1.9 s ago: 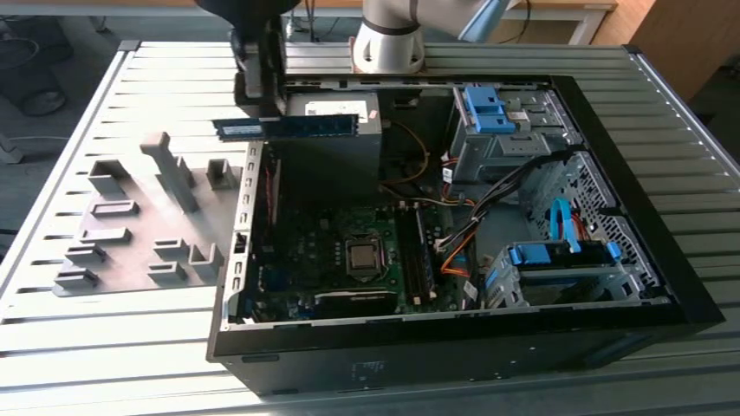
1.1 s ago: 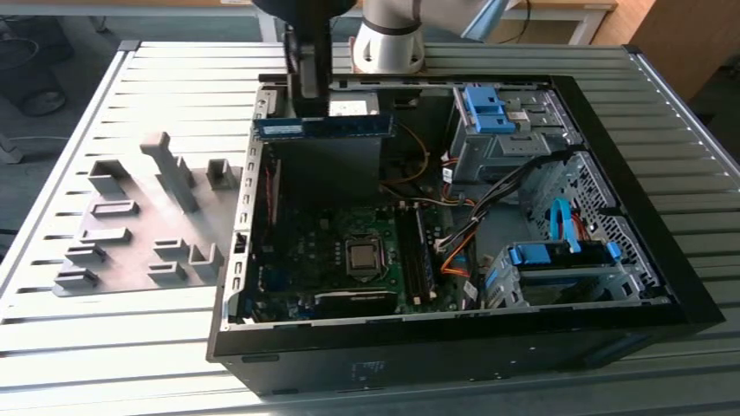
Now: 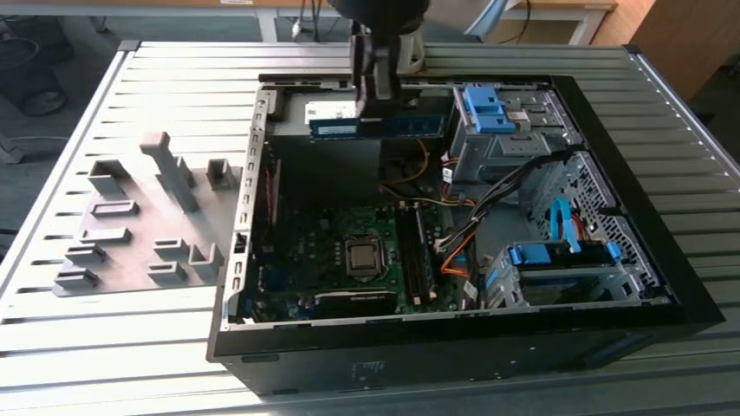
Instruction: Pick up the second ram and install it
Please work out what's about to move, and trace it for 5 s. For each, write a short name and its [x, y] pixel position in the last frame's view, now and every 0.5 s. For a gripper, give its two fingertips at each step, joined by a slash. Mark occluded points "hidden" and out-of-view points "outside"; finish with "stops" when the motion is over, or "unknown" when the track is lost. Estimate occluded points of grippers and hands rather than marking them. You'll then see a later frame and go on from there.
blue RAM stick: [377, 127] [385, 127] [393, 128] [401, 128] [409, 128] stops
gripper: [363, 136]/[363, 140] [385, 136]/[386, 139] [396, 136]/[397, 139] stops

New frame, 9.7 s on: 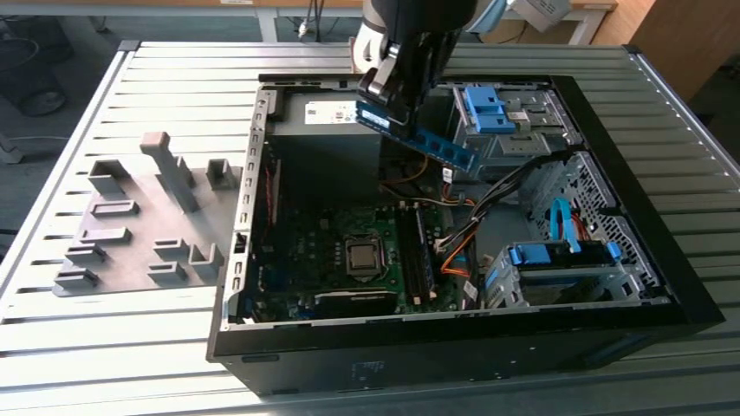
blue RAM stick: [416, 136] [416, 137] [416, 138] [416, 140] [415, 141] [415, 143] [416, 145] [416, 148] stops

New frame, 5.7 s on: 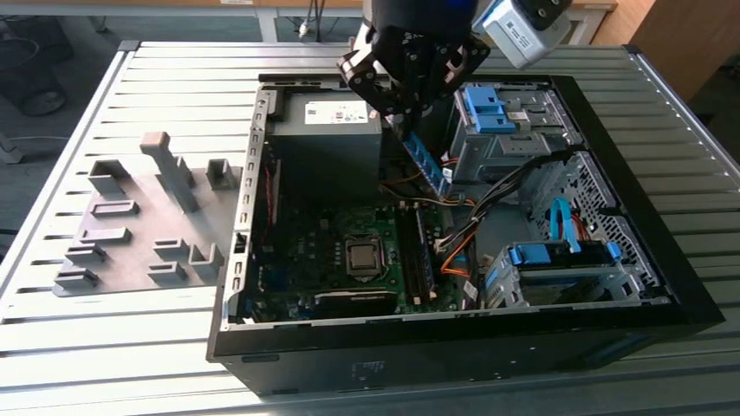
blue RAM stick: [417, 154] [417, 155] [415, 157] [413, 159] [411, 160] [411, 161] [411, 162] [411, 163] [411, 164] [413, 166] [417, 173]
gripper: [405, 141]/[401, 142] [405, 141]/[401, 142] [406, 141]/[402, 142] [406, 142]/[402, 142] [406, 142]/[402, 143] [407, 143]/[403, 143] [407, 143]/[403, 143] [407, 143]/[403, 143] [407, 145]/[403, 145] [409, 148]/[405, 148] [415, 152]/[411, 152]

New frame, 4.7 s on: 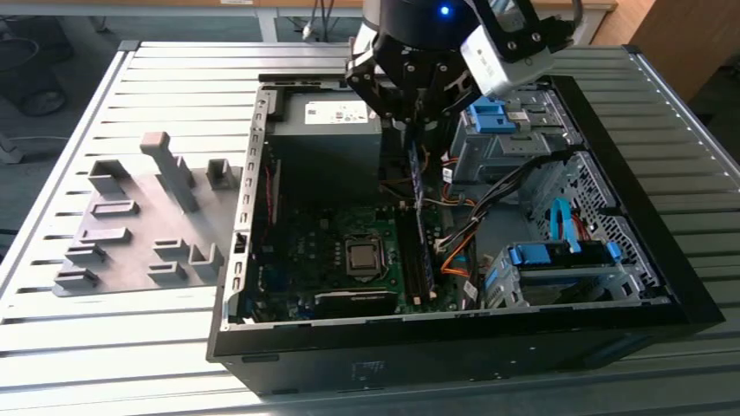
blue RAM stick: [415, 169] [418, 176] [420, 181] [420, 184] [420, 186] [420, 187] [420, 189] [420, 190] [420, 192] stops
gripper: [410, 149]/[406, 149] [417, 154]/[413, 154] [417, 159]/[413, 159] [417, 161]/[413, 162] [416, 162]/[413, 162] [416, 164]/[412, 164] [416, 166]/[412, 166] [416, 167]/[412, 167] stops

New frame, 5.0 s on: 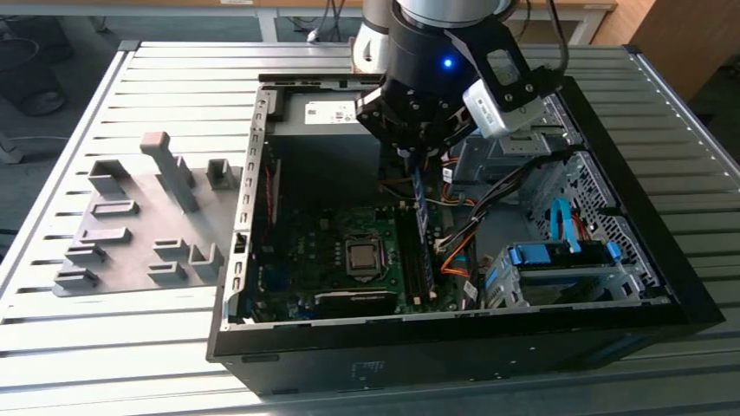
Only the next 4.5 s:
blue RAM stick: [420, 198] [420, 199] [420, 200] [420, 200] [420, 204] [420, 208] [419, 215] [419, 221] [419, 228] [419, 235]
gripper: [414, 172]/[411, 172] [414, 174]/[411, 174] [414, 174]/[410, 174] [414, 174]/[410, 174] [414, 175]/[410, 175] [413, 179]/[409, 180] [412, 185]/[409, 186] [412, 193]/[409, 194] [411, 199]/[408, 199] [411, 203]/[408, 203]

